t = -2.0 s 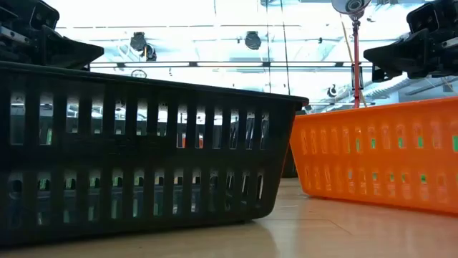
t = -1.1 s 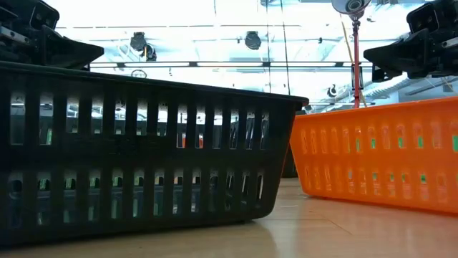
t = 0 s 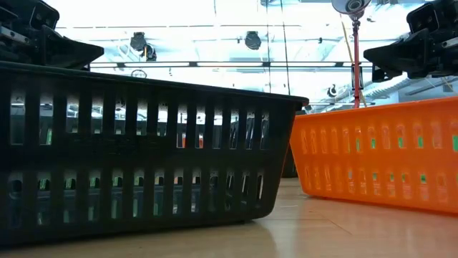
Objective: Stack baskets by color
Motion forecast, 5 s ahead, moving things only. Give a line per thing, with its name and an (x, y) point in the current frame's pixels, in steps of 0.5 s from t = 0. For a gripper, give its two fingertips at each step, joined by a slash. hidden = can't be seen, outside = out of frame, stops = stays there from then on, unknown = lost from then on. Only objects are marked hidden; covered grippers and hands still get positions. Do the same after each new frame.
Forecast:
green plastic basket: (408, 159) (408, 159) (408, 159) (408, 159) (408, 159) (408, 159) (408, 159) (408, 159) (404, 150) (386, 104) (369, 58)
robot's right gripper: (367, 70)/(367, 70) (367, 70)/(367, 70) (367, 70)/(367, 70) (367, 60)/(367, 60) (374, 33)/(374, 33) (392, 74)/(389, 77) outside/(442, 118) outside/(445, 144) (455, 156)/(453, 156) (438, 99)/(438, 99) (401, 20)/(400, 20)

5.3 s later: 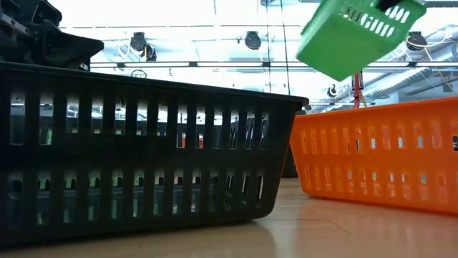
green plastic basket: (358, 30) (334, 29) (316, 34) (319, 36) (323, 38) (323, 37) (321, 35) (309, 35) (296, 39) (292, 46) (297, 43)
robot's left gripper: (101, 44)/(100, 43) outside outside outside outside outside outside (285, 4)/(279, 7) (266, 15)/(278, 6) (263, 27)/(275, 19) outside
robot's right gripper: (378, 16)/(378, 16) (350, 18)/(350, 18) (328, 33)/(328, 33) (328, 34)/(327, 34) (343, 35)/(342, 35) (350, 30)/(348, 30) (346, 24)/(345, 25) (345, 39)/(344, 40) (301, 45)/(301, 45) stops

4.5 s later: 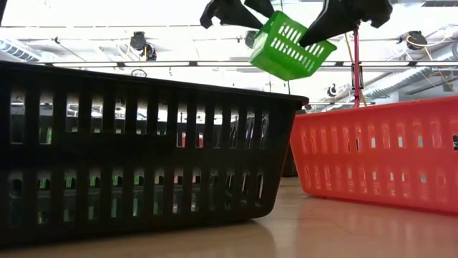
green plastic basket: (292, 46) (297, 43) (292, 50) (294, 50) (290, 50) (264, 58) (206, 70) (148, 78) (114, 85) (106, 94) (104, 108)
robot's left gripper: (263, 27)/(275, 19) outside outside (263, 30)/(253, 36) (267, 54)/(263, 57) (258, 52)/(257, 52) (212, 63)/(212, 63) (159, 76)/(160, 76) (132, 82)/(132, 83) (117, 80)/(118, 80) (116, 107)/(116, 107)
robot's right gripper: (299, 47)/(299, 47) (300, 46)/(300, 46) (311, 58)/(311, 57) (323, 59)/(322, 59) (328, 62)/(326, 62) (320, 42)/(308, 37) (335, 26)/(327, 23) (334, 38)/(328, 31) (323, 45)/(320, 40) (324, 52)/(322, 47) (325, 52)/(322, 46)

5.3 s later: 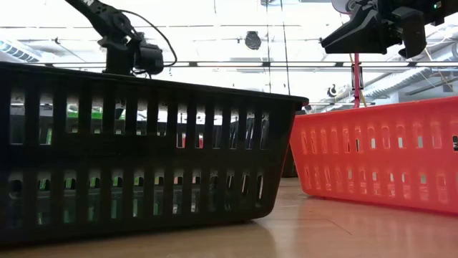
green plastic basket: (104, 120) (104, 126) (105, 136) (106, 149) stops
black plastic basket: (270, 153) (270, 153) (270, 153) (270, 153) (270, 153) (270, 153) (270, 153) (270, 153) (270, 153) (271, 152) (275, 133)
robot's left gripper: (114, 122)/(115, 122) (120, 122)/(121, 122) (118, 126)/(119, 127) (115, 135)/(118, 136) (115, 136)/(121, 138) (121, 112)/(132, 115) (162, 90)/(169, 91) (180, 74)/(184, 73) (178, 77)/(182, 78) stops
robot's right gripper: (325, 52)/(322, 46) (325, 52)/(322, 46) (325, 52)/(322, 46) (325, 52)/(322, 46) (325, 51)/(322, 46) (325, 51)/(322, 46) (306, 63)/(303, 64) (246, 93)/(250, 94) (252, 145)/(256, 143) (264, 155)/(266, 154) (284, 145)/(284, 145)

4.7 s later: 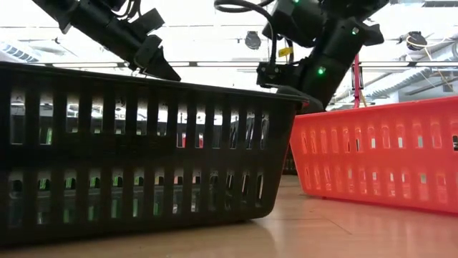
black plastic basket: (272, 151) (278, 120) (280, 74) (284, 82) (280, 112) (278, 131) (277, 133) (277, 135) (277, 137) (278, 141) (281, 145)
robot's right gripper: (275, 161)/(275, 160) (288, 119)/(288, 119) (290, 75)/(290, 75) (292, 81)/(292, 81) (288, 103)/(287, 103) (287, 122)/(287, 122) (287, 125)/(287, 125) (288, 130)/(287, 130) (287, 130)/(287, 129) (288, 131)/(288, 131) (290, 139)/(289, 137)

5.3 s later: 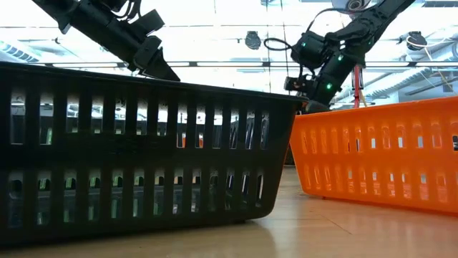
robot's left gripper: (177, 79)/(181, 80) (177, 79)/(181, 80) (177, 79)/(181, 80) (178, 79)/(181, 79) (193, 37)/(193, 32) outside (356, 25)/(352, 14) (405, 9)/outside (399, 42)/(406, 28) (337, 140)/(335, 143) (338, 139)/(337, 139)
robot's right gripper: (290, 132)/(289, 128) (305, 134)/(303, 131) (310, 144)/(310, 143) (308, 140)/(308, 140) (333, 101)/(332, 102) (347, 93)/(346, 93) (350, 79)/(349, 80) (352, 78)/(351, 79) (350, 77)/(349, 78) (350, 77)/(348, 78) (349, 73)/(348, 74)

